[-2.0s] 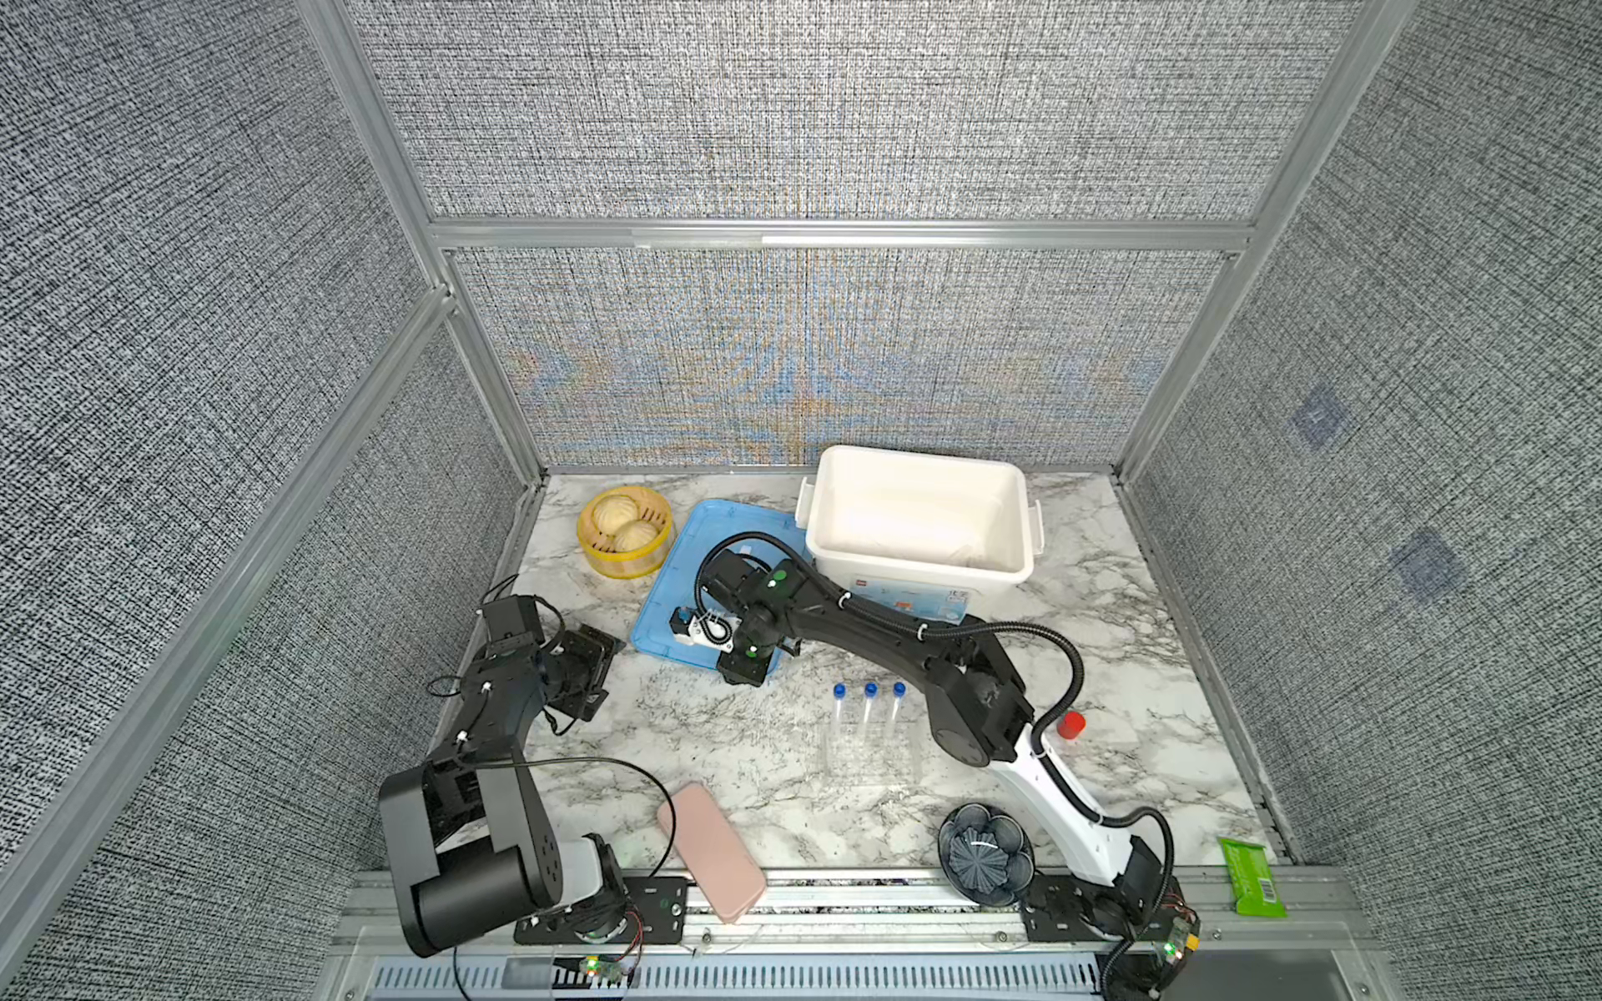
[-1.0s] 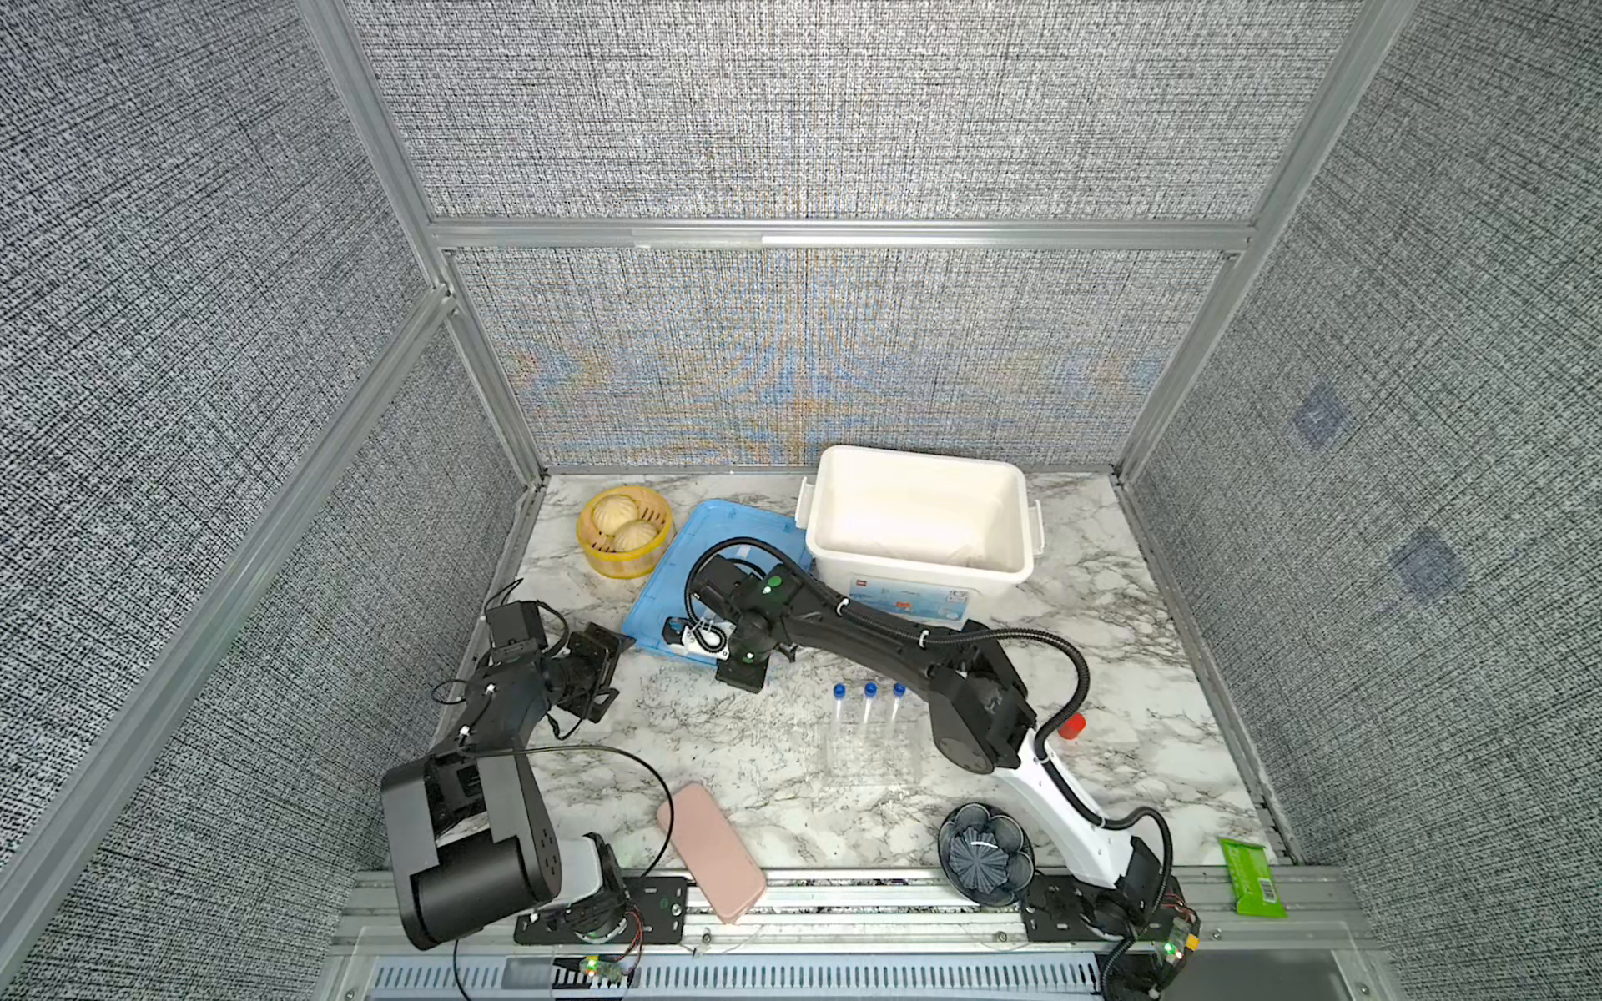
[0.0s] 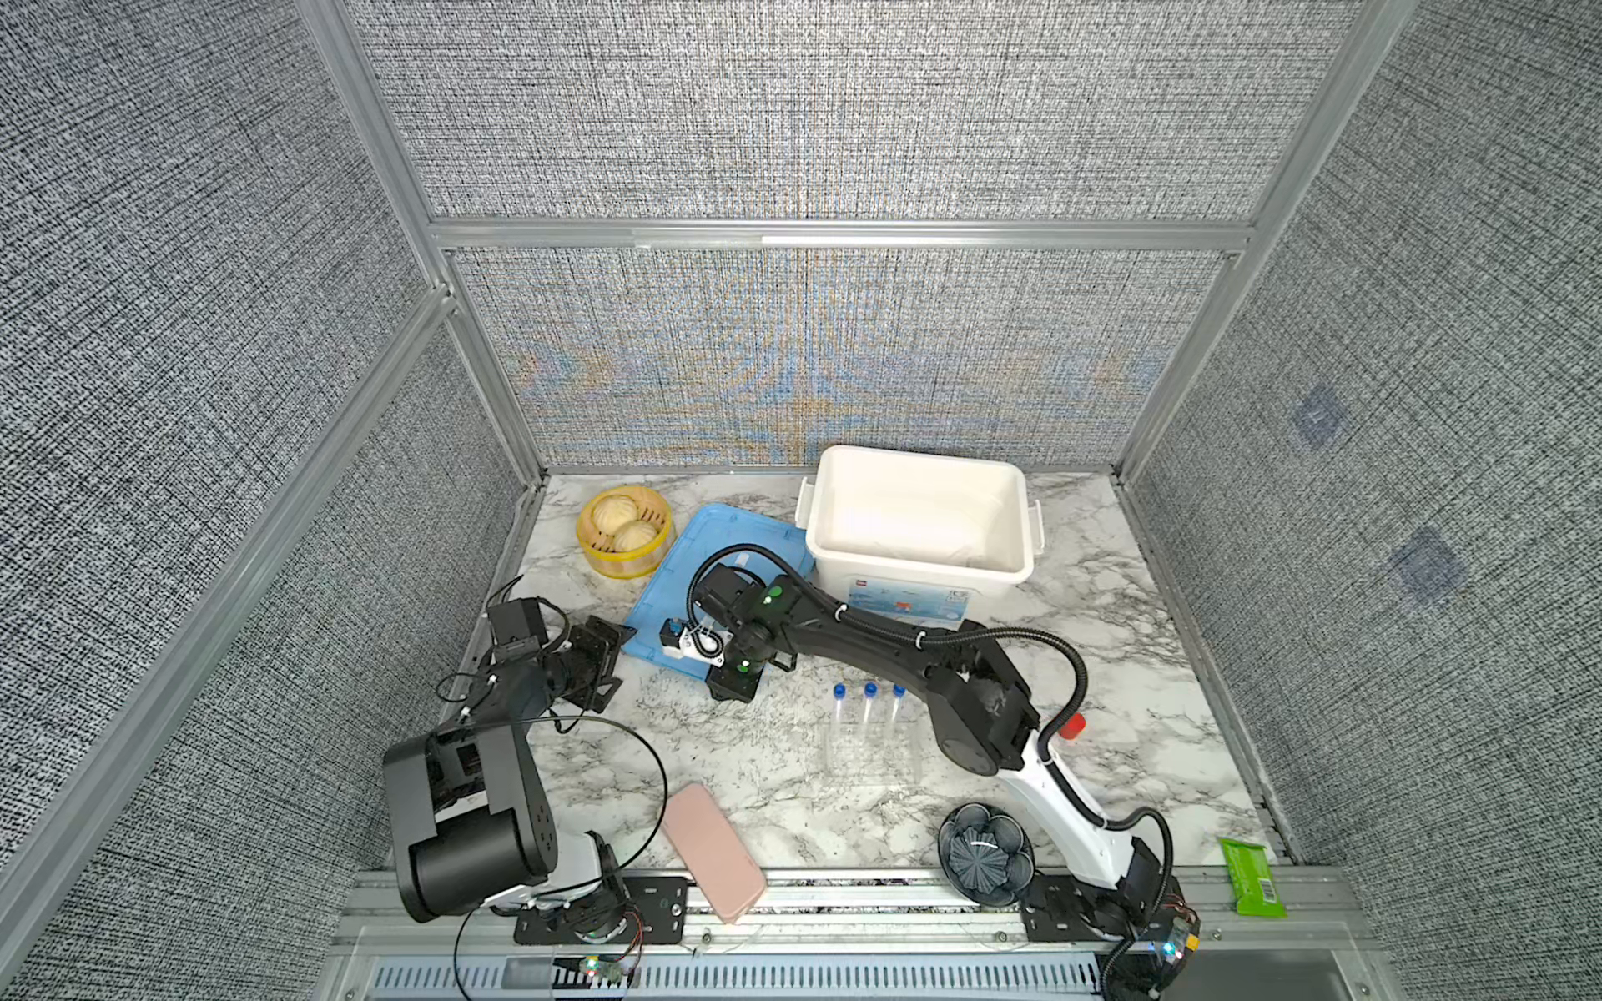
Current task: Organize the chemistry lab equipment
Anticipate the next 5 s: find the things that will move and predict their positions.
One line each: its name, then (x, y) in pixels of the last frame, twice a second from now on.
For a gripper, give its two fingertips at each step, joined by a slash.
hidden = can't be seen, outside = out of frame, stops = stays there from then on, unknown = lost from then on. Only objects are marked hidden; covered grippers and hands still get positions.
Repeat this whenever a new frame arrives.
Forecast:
robot's left gripper: (620, 678)/(634, 631) (617, 680)/(632, 632) (619, 683)/(633, 634) (620, 679)/(633, 631) (603, 687)/(616, 637) (617, 689)/(626, 646) (633, 672)/(641, 644) (643, 679)/(657, 657) (666, 685)/(681, 667) (680, 685)/(685, 679) (670, 673)/(672, 672)
robot's right gripper: (716, 696)/(722, 680) (718, 690)/(719, 688) (714, 678)/(715, 676) (699, 691)/(707, 678) (687, 676)/(688, 675) (681, 671)/(682, 670) (716, 624)/(734, 607) (800, 589)/(824, 570) (832, 592)/(857, 574) (831, 592)/(855, 573) (818, 603)/(841, 581)

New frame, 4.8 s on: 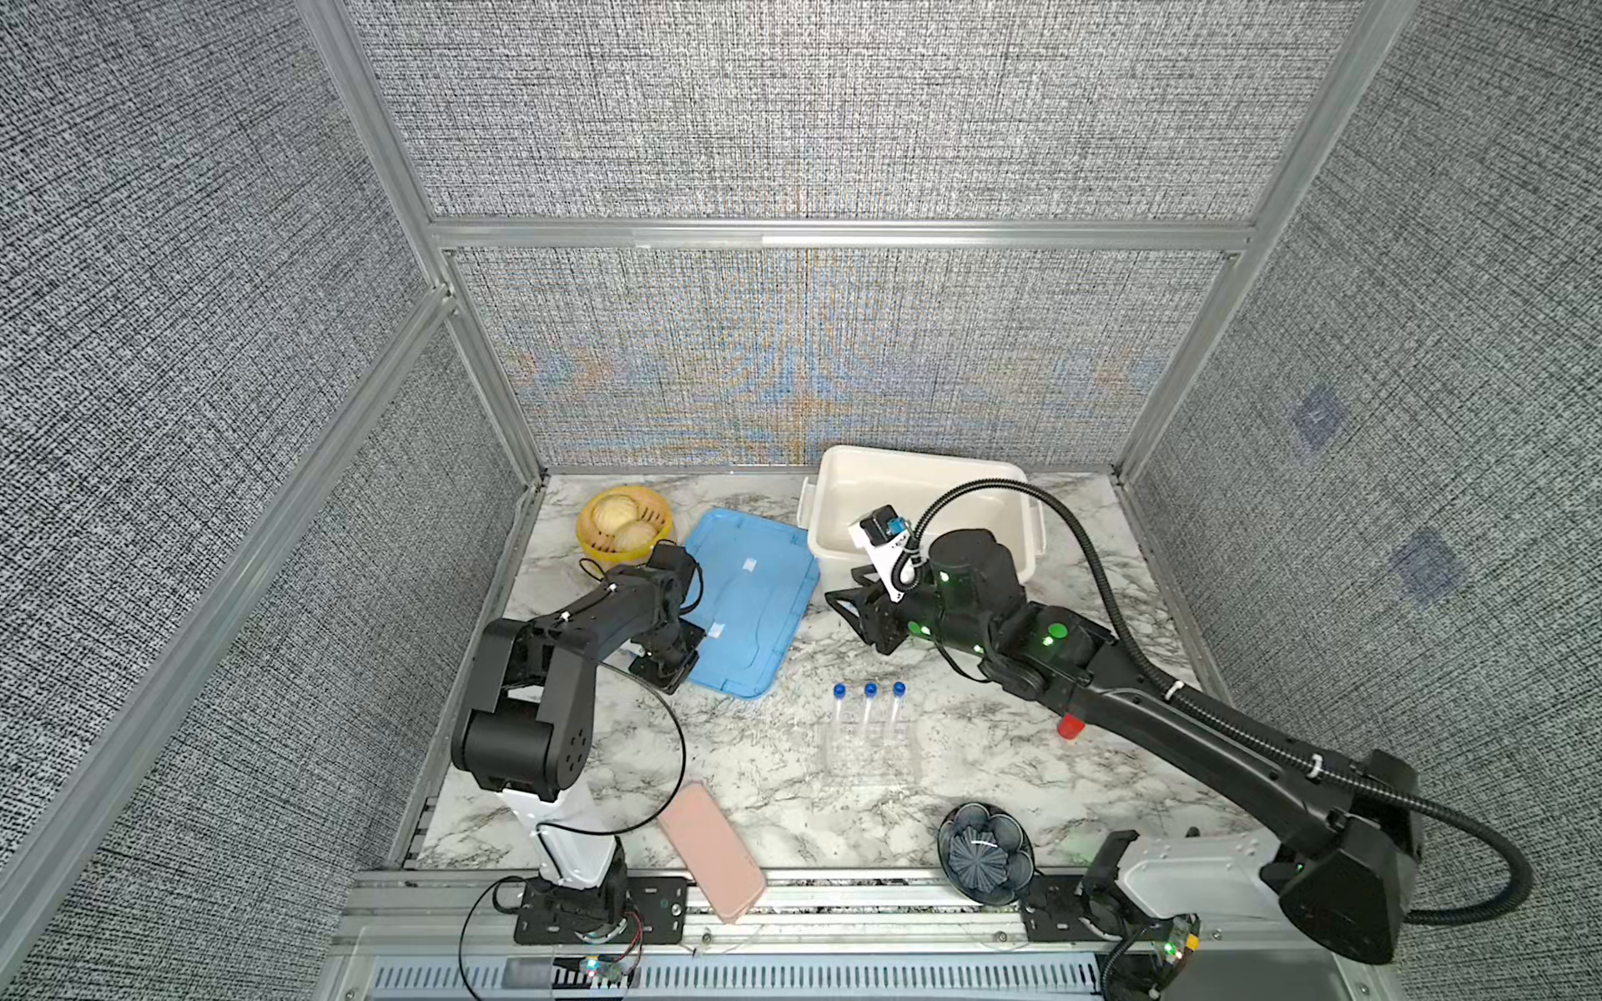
blue plastic lid: (738, 601) (738, 599) (738, 601) (737, 600) (728, 598) (734, 569) (740, 540) (789, 510) (866, 496) (944, 483) (946, 506)
white storage bin: (919, 533) (919, 533) (919, 533) (919, 533) (919, 533) (929, 534) (940, 535) (962, 538) (969, 537) (976, 536) (986, 533)
robot's left gripper: (680, 682)/(682, 679) (662, 668)/(663, 666) (671, 669)/(672, 668) (674, 664)/(676, 662) (670, 662)/(671, 660) (643, 671)/(669, 607) (582, 635)/(624, 572) (591, 588)/(645, 542) (667, 562)/(714, 528) (746, 547)/(790, 522) (791, 540)/(829, 517)
robot's right gripper: (826, 596)/(850, 576) (757, 663)/(774, 625) (728, 719)/(723, 673) (734, 684)/(726, 650) (728, 653)/(726, 644) (721, 641)/(719, 633) (736, 606)/(736, 596) (836, 554)/(841, 545) (936, 507)/(941, 504) (1011, 490)/(1014, 493) (1026, 504)/(1030, 509)

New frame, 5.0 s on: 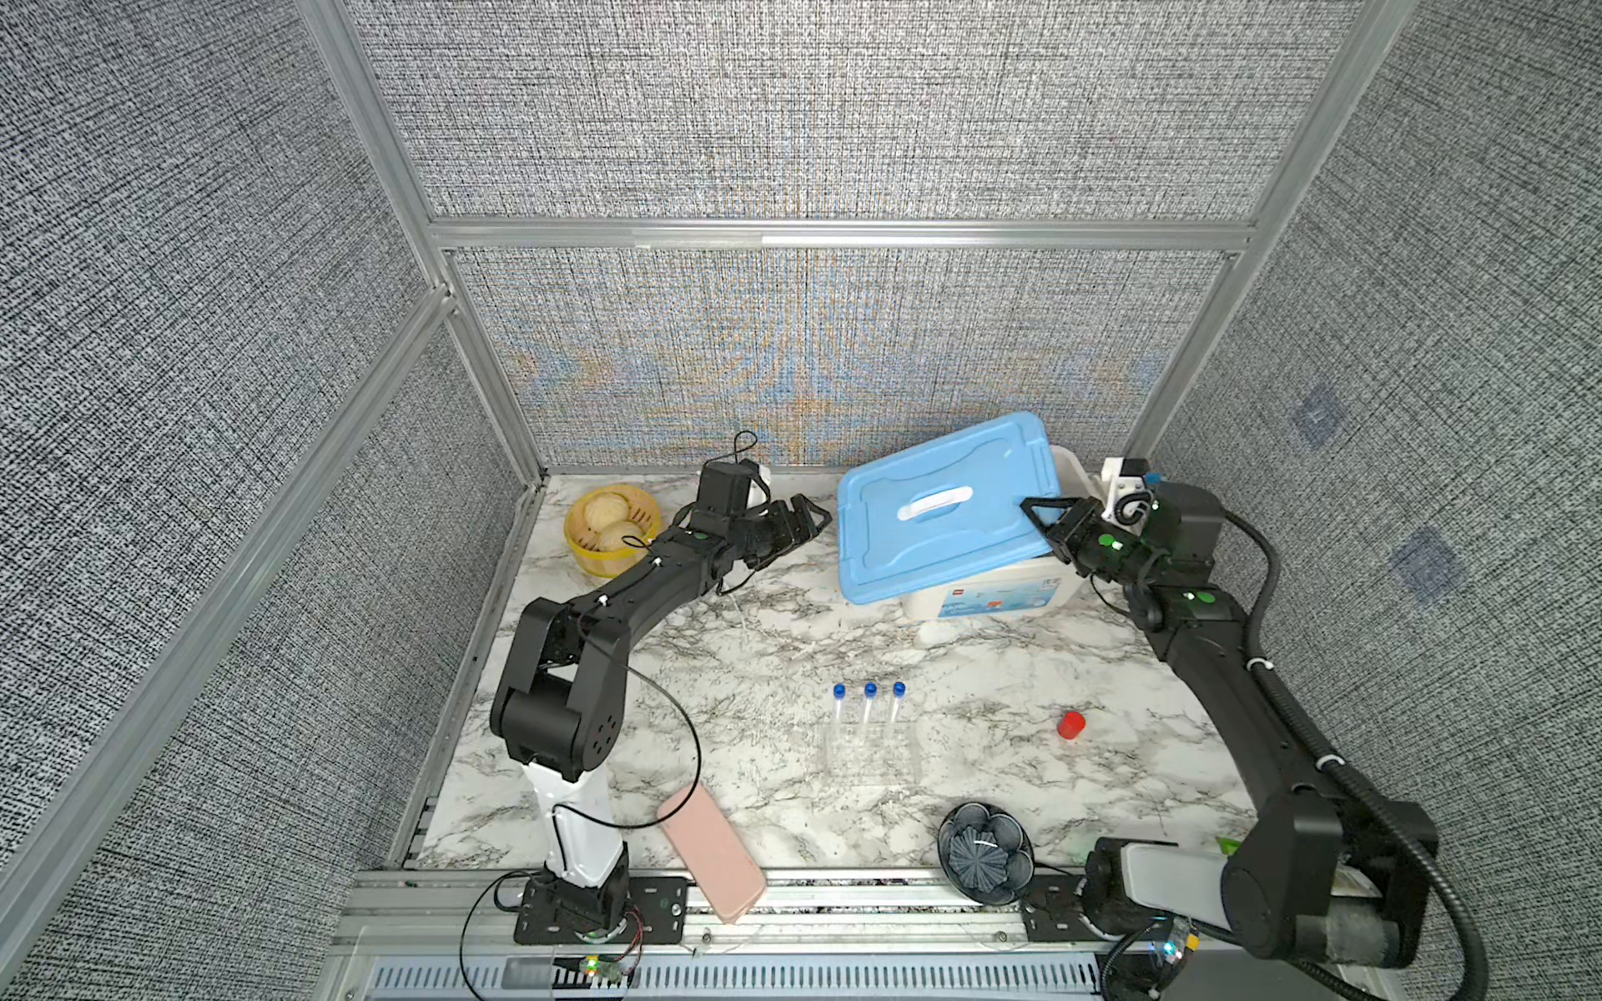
blue plastic lid: (946, 506) (941, 511) (939, 518) (939, 521) (939, 521) (919, 515) (883, 508) (870, 510) (879, 506) (883, 504) (896, 500)
white storage bin: (986, 533) (986, 533) (989, 531) (989, 531) (989, 531) (951, 528) (912, 525) stops
robot's left gripper: (791, 540)/(829, 517) (816, 553)/(849, 532) (827, 544)/(854, 526) (829, 531)/(855, 515) (830, 533)/(854, 516) (830, 537)/(853, 519) (793, 541)/(820, 524) (775, 540)/(804, 522) (787, 521)/(815, 506) (789, 517)/(817, 503) (803, 509)/(832, 495)
robot's right gripper: (1026, 504)/(1030, 509) (1026, 506)/(1031, 512) (1040, 526)/(1063, 541) (1065, 521)/(1106, 531) (1082, 515)/(1124, 521) (1050, 529)/(1075, 531) (998, 538)/(1022, 537) (998, 523)/(1024, 526) (994, 511)/(1019, 517) stops

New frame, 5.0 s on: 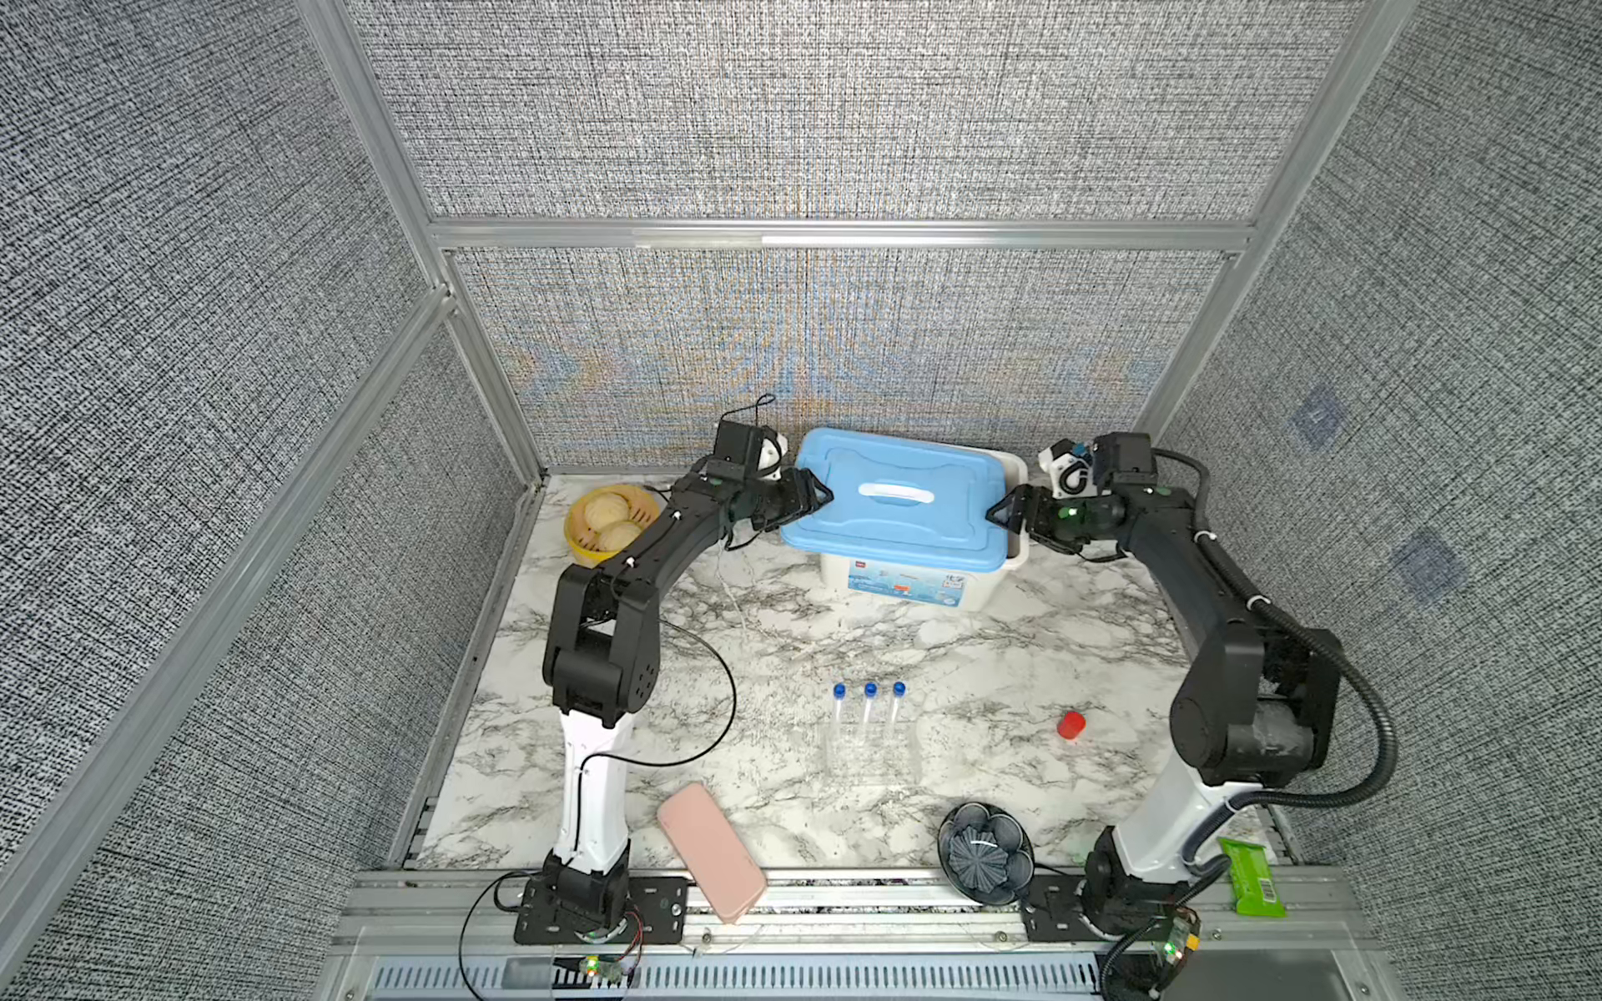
blue plastic lid: (896, 500) (879, 498) (846, 516) (811, 541) (805, 548) (809, 545) (812, 542) (815, 539) (822, 534) (829, 526) (833, 524)
white storage bin: (914, 521) (896, 516) (856, 528) (818, 555) (813, 561) (815, 559) (818, 558) (821, 556) stops
robot's left gripper: (803, 509)/(832, 495) (788, 508)/(819, 494) (749, 535)/(785, 521) (699, 575)/(744, 561) (693, 564)/(738, 551) (668, 582)/(722, 564) (692, 579)/(723, 565) (704, 573)/(731, 559) (710, 562)/(737, 547) (718, 550)/(744, 536) (722, 547)/(750, 535)
robot's right gripper: (987, 515)/(1021, 529) (964, 516)/(997, 520) (928, 530)/(959, 529) (889, 548)/(919, 543) (877, 548)/(909, 536) (877, 546)/(912, 533) (879, 555)/(915, 546) (888, 542)/(923, 537) (896, 532)/(931, 528) stops

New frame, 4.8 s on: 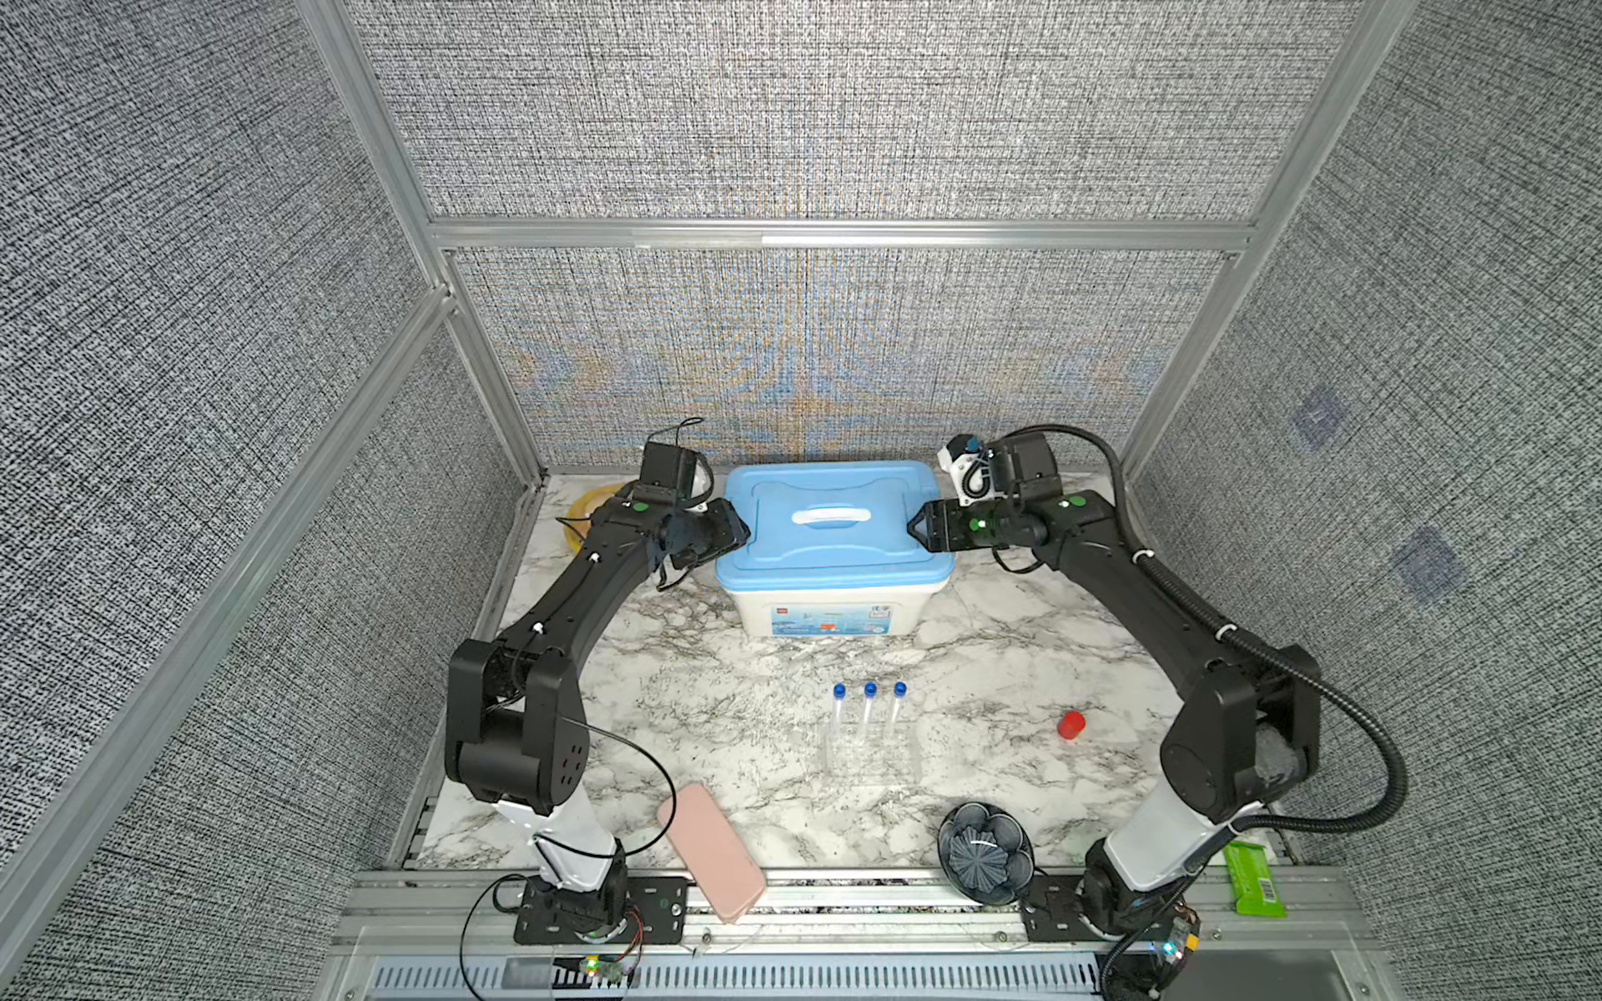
robot's left gripper: (723, 544)/(749, 531) (717, 549)/(751, 535) (686, 542)/(733, 525) (706, 545)/(748, 525) stops
robot's right gripper: (907, 528)/(943, 524) (909, 533)/(946, 528) (941, 510)/(991, 508) (941, 512)/(977, 529) (925, 520)/(952, 540) (910, 516)/(930, 530) (892, 531)/(920, 533) (896, 525)/(924, 522) (896, 524)/(923, 519) (893, 520)/(920, 515) (884, 517)/(912, 511)

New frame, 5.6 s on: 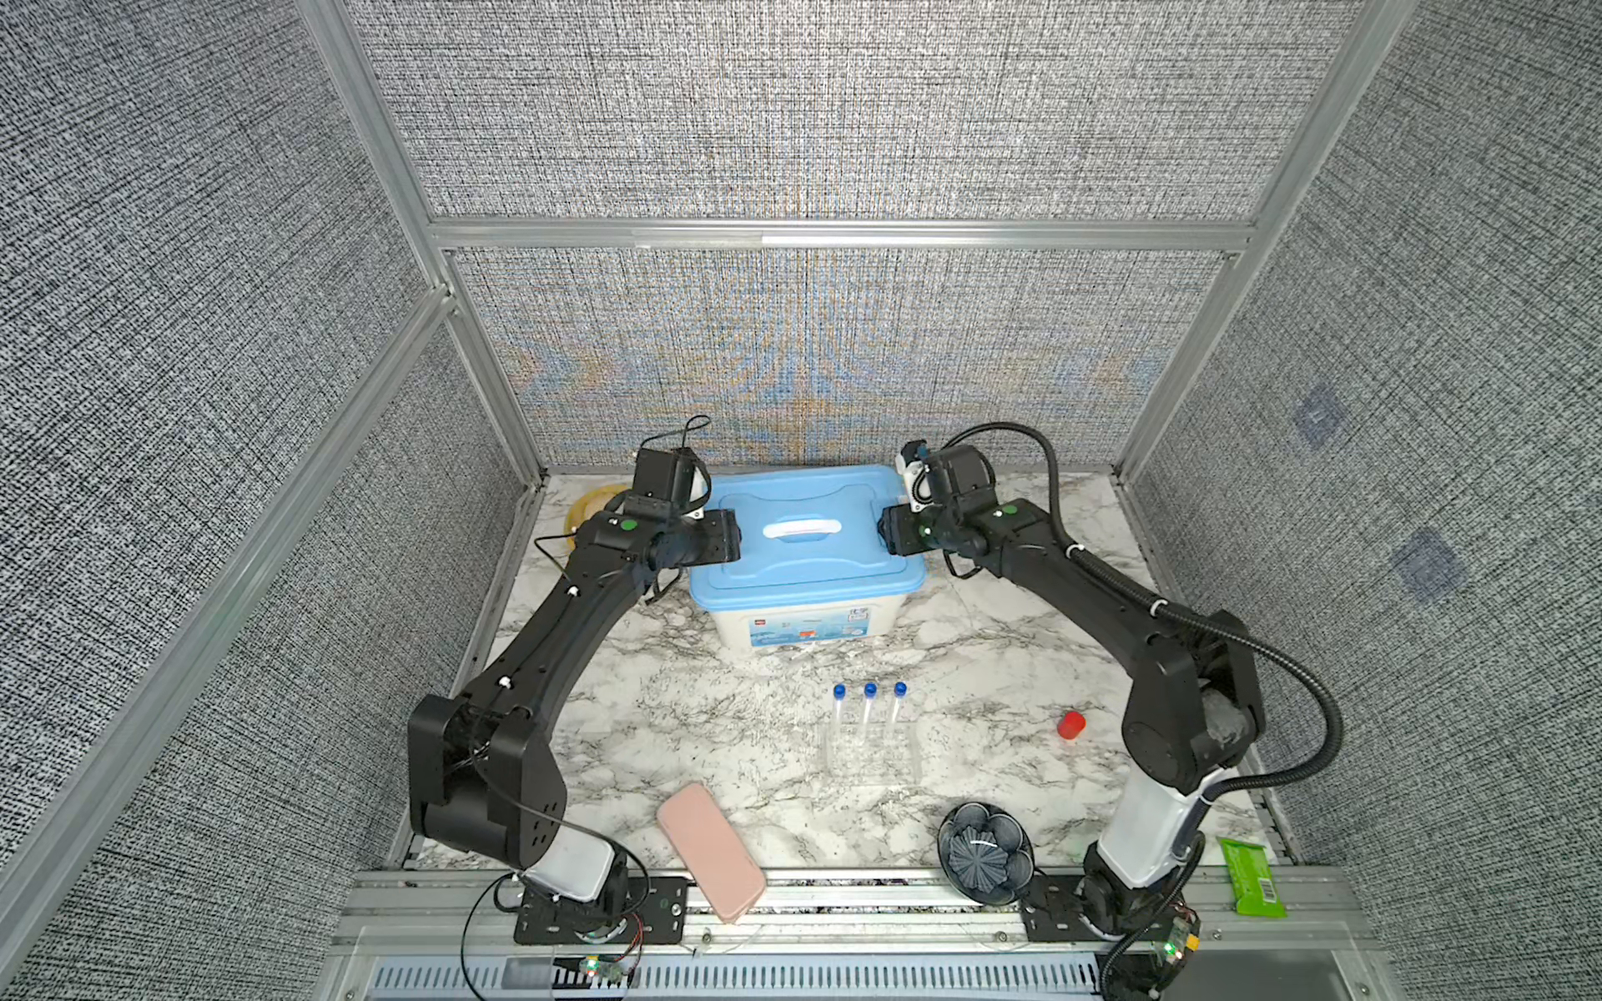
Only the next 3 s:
robot's left gripper: (695, 540)/(739, 534) (634, 523)/(696, 510) (572, 596)/(645, 585) (584, 617)/(649, 616) (578, 614)/(640, 607) stops
robot's right gripper: (880, 528)/(915, 521) (926, 515)/(980, 509) (1003, 563)/(1063, 572) (993, 625)/(1052, 618) (998, 616)/(1054, 611) stops

